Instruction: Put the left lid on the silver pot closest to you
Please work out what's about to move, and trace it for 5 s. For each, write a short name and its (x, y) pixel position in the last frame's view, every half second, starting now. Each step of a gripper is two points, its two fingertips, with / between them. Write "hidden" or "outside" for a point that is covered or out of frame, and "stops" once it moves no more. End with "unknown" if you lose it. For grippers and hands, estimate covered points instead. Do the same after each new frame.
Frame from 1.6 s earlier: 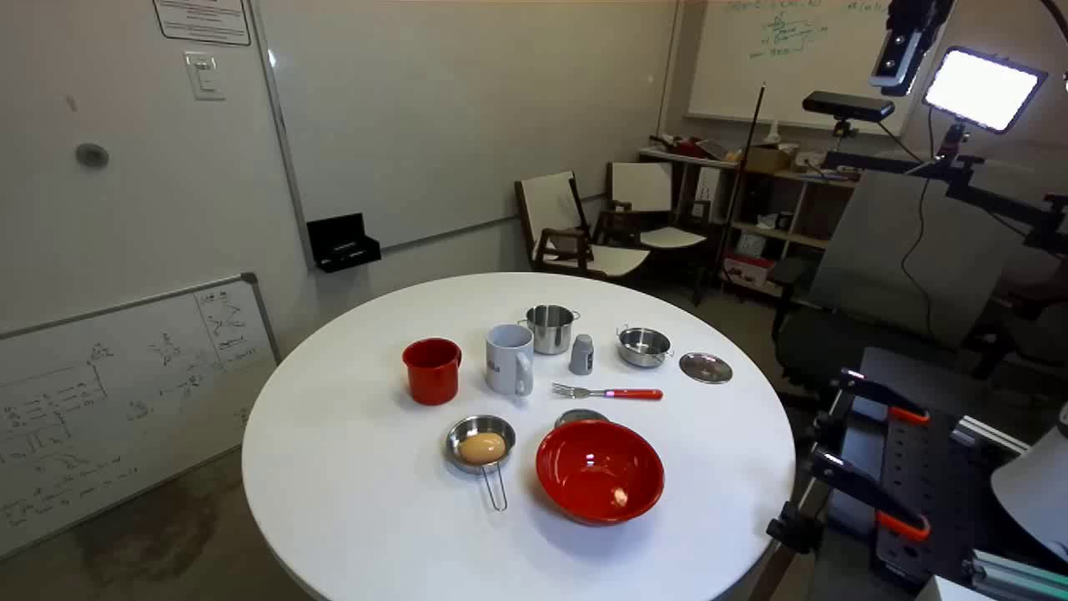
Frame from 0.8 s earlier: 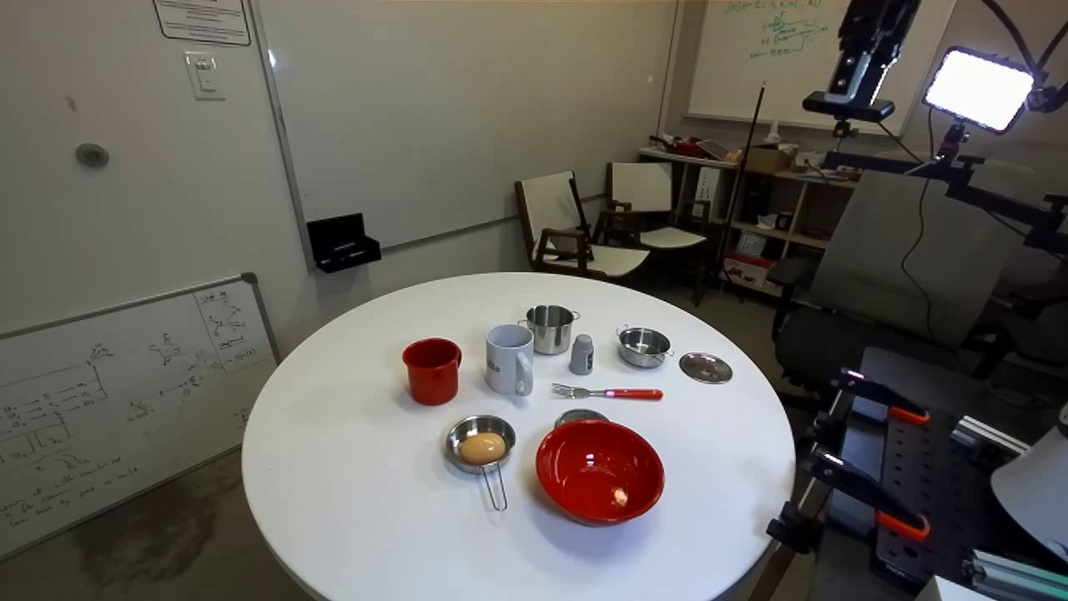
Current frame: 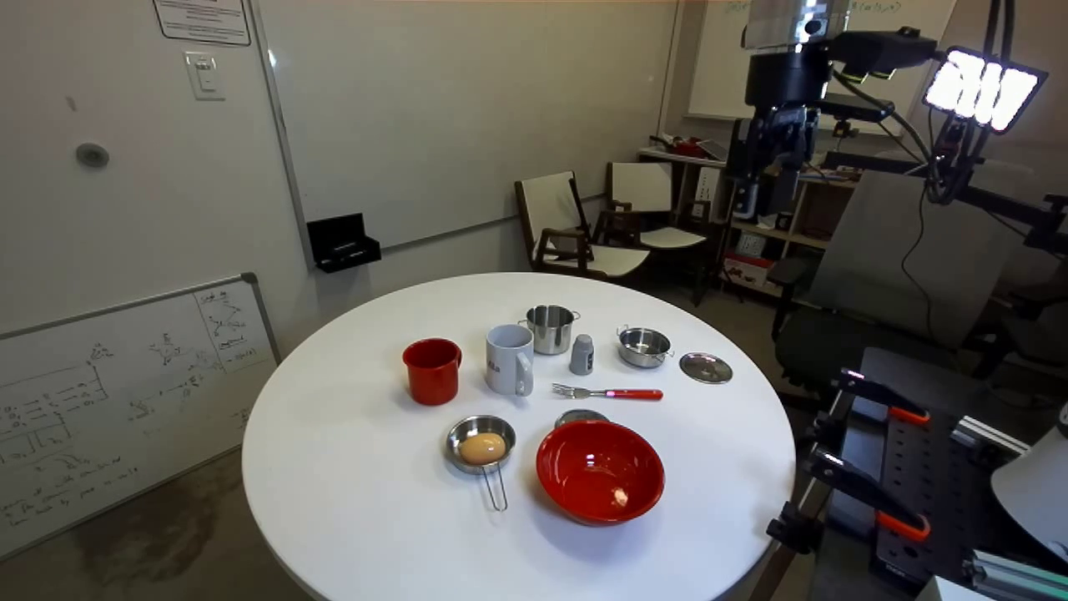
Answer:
gripper: (779, 199)/(741, 215) (769, 207)/(729, 222) (717, 246)/(672, 257) (689, 283)/(646, 297) (689, 284)/(644, 296) (654, 318)/(606, 327) (628, 347)/(579, 354) (619, 381)/(568, 386) (613, 410)/(561, 414) (614, 417)/(561, 419) (606, 424)/(572, 425)

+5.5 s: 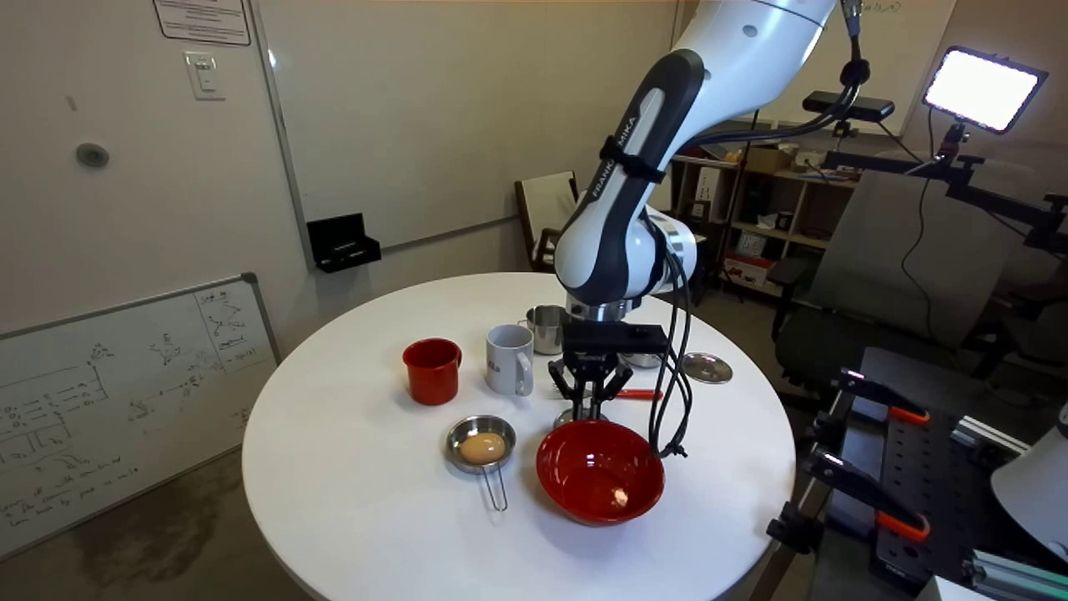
small silver lid: (582, 426) (582, 414) (571, 366) (601, 334) (625, 312) (640, 306) (656, 308) (659, 316) (652, 327) (645, 338) (644, 341)
gripper: (590, 421)/(579, 421) (590, 410)/(579, 410) (578, 357)/(567, 357) (604, 329)/(594, 329) (637, 295)/(628, 296) (637, 299)/(627, 300) (661, 299)/(651, 299) (668, 312)/(659, 310) (654, 322)/(645, 321) (650, 332)/(642, 330) (652, 333)/(642, 331)

